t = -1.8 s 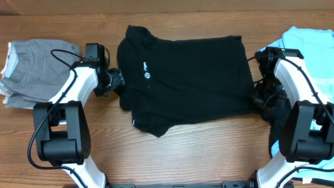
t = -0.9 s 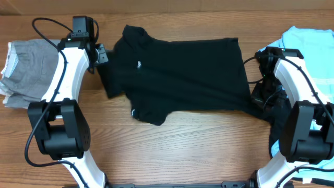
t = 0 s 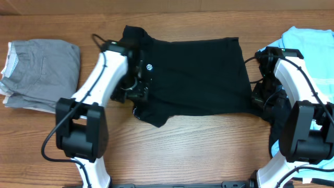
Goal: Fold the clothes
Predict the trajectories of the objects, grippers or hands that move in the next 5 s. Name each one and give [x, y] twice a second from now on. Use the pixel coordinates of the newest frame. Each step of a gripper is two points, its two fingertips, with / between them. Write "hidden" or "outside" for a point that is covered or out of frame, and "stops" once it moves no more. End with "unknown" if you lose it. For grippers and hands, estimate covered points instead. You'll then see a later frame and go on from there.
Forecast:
black t-shirt: [178, 78] [178, 78] [178, 78] [180, 83] [183, 86] [181, 85] [180, 82] [178, 80] stops
robot's left gripper: [124, 103]/[144, 103] [133, 110]/[148, 114] [141, 113]/[145, 113] [137, 127]/[137, 127] [134, 132]/[134, 132] [137, 109]/[137, 109] [135, 100]/[135, 100] [131, 91]/[132, 90] [131, 85]/[131, 85] [128, 87]/[129, 86] [125, 86]/[131, 81]
robot's right gripper: [266, 111]/[266, 111] [266, 111]/[266, 111] [266, 111]/[266, 111] [266, 113]/[266, 113] [265, 113]/[265, 113] [252, 103]/[252, 103] [249, 90]/[249, 90] [258, 87]/[258, 87] [258, 86]/[258, 86] [256, 83]/[256, 83] [253, 79]/[258, 82]

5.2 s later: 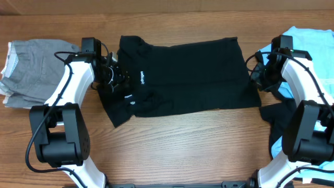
black t-shirt: [178, 79] [178, 79] [178, 79] [178, 79] [178, 78] [178, 78] [178, 78] [178, 78] [178, 78] [178, 78] [175, 85]
robot's left gripper: [128, 85]/[134, 80] [149, 96]/[160, 93] [148, 95]/[156, 94] [150, 99]/[158, 99] [153, 90]/[153, 90] [132, 81]/[151, 76] [136, 93]/[147, 91] [141, 87]/[142, 87] [123, 95]/[137, 86] [123, 115]/[133, 110] [106, 126]/[115, 121]
robot's right gripper: [252, 84]/[258, 87] [250, 100]/[252, 101] [249, 101]/[251, 102] [249, 101]/[251, 102] [249, 101]/[251, 102] [249, 101]/[251, 102] [249, 101]/[251, 102] [249, 101]/[251, 102] [249, 101]/[251, 102] [249, 102]/[251, 102] [248, 109]/[250, 110]

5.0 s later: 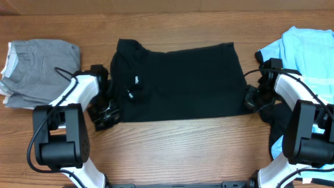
black t-shirt: [175, 85] [166, 96] [166, 96] [166, 96] [166, 96] [166, 96] [166, 96] [166, 96] [166, 96] [166, 96] [166, 100]
robot's left gripper: [106, 126]/[115, 121] [80, 137]/[92, 132] [82, 86]/[105, 74] [105, 54]/[123, 45] [105, 55]/[122, 49] [109, 55]/[122, 51] [115, 53]/[119, 52] [117, 63]/[118, 63] [122, 66]/[122, 66] [122, 66]/[122, 66] [115, 72]/[115, 72]
robot's right gripper: [248, 109]/[250, 110] [248, 121]/[249, 122] [252, 94]/[262, 100] [250, 94]/[260, 100] [249, 96]/[260, 101] [249, 97]/[260, 102] [249, 97]/[260, 102] [241, 76]/[255, 81] [217, 58]/[230, 59] [224, 60]/[224, 60] [242, 68]/[242, 68]

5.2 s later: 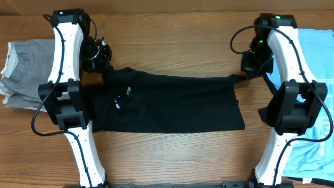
black t-shirt: [165, 103] [165, 111] stops
robot's left gripper: [112, 73]/[112, 73] [104, 100]/[104, 100] [104, 119]/[105, 119] [97, 122]/[107, 119] [107, 107]/[118, 104] [135, 117]/[148, 120] [139, 125]/[147, 129] [140, 98]/[140, 99] [135, 108]/[144, 111] [104, 112]/[117, 108] [107, 123]/[119, 119]
robot's right gripper: [249, 79]/[249, 79] [255, 91]/[255, 91] [250, 111]/[250, 111] [242, 113]/[255, 117] [232, 115]/[247, 118] stops

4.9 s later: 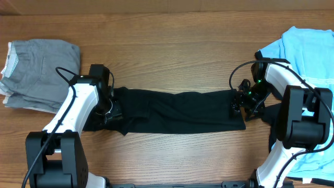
black t-shirt: [163, 111] [163, 111] [163, 111] [163, 111] [164, 110] [165, 109] [165, 108] [158, 105] [155, 104] [167, 103] [182, 101]
robot's left gripper: [109, 123]/[120, 119] [102, 118]/[114, 114] [106, 118]/[106, 118] [99, 94]/[99, 94] [89, 104]/[100, 100] [108, 98]/[109, 97] [117, 116]/[121, 115] [101, 107]/[115, 102] [95, 109]/[117, 101] [98, 108]/[117, 101] [100, 108]/[119, 100]
robot's right gripper: [231, 117]/[246, 120] [231, 117]/[246, 120] [231, 116]/[246, 120] [231, 116]/[246, 120] [236, 116]/[252, 120] [238, 112]/[255, 117] [240, 105]/[256, 111] [236, 101]/[251, 107] [223, 103]/[237, 105] [225, 106]/[226, 106] [244, 90]/[244, 90]

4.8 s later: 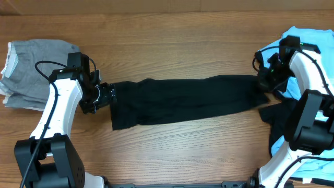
black t-shirt: [187, 101] [174, 102] stops
robot's left gripper: [99, 108]/[118, 100] [101, 108]/[119, 100] [101, 108]/[119, 100] [101, 107]/[119, 99] [101, 106]/[119, 98] [101, 106]/[119, 98] [101, 106]/[119, 98] [100, 107]/[120, 99] [104, 108]/[125, 100] [117, 103]/[136, 99] [130, 102]/[132, 102]
robot's right gripper: [258, 91]/[259, 91] [217, 91]/[218, 91] [197, 96]/[202, 95] [192, 97]/[201, 94] [193, 100]/[204, 97] [196, 103]/[196, 103] [195, 111]/[195, 111] [187, 115]/[195, 113] [209, 93]/[228, 93] stops

